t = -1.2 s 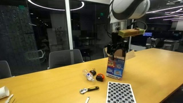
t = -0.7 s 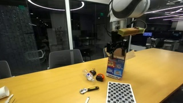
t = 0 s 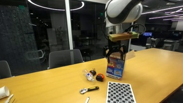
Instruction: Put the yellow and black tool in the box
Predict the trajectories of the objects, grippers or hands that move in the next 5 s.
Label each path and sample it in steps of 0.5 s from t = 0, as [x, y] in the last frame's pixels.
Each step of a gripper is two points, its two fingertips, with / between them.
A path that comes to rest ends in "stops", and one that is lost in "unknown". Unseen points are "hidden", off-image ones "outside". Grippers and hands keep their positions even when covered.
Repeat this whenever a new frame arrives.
yellow and black adjustable wrench: [89, 90] [89, 90] [89, 90] [89, 90] [89, 90] [89, 90] [89, 90] [89, 90] [89, 90] [89, 86] [90, 74]
gripper: [122, 60]/[109, 62] [110, 66]/[98, 66] [100, 72]/[91, 71] [98, 78]/[92, 76] [92, 82]/[89, 79] [92, 86]/[88, 83] [93, 89]/[90, 86] [95, 91]/[91, 87] [94, 91]/[91, 89] [93, 90]/[92, 89] [92, 80]/[90, 79]

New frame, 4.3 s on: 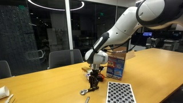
yellow and black adjustable wrench: [89, 90] [90, 78] [91, 66] [95, 55] [107, 48] [117, 44] [118, 50] hidden hidden hidden hidden
gripper: [93, 91]/[91, 89] [93, 85]/[91, 83] [91, 69]/[88, 68] [99, 47]/[96, 47] [114, 34]/[111, 34] [119, 41]/[116, 41] [121, 50]/[117, 50] [124, 49]/[116, 49] [120, 38]/[111, 39] [114, 33]/[103, 33] [124, 46]/[112, 46]

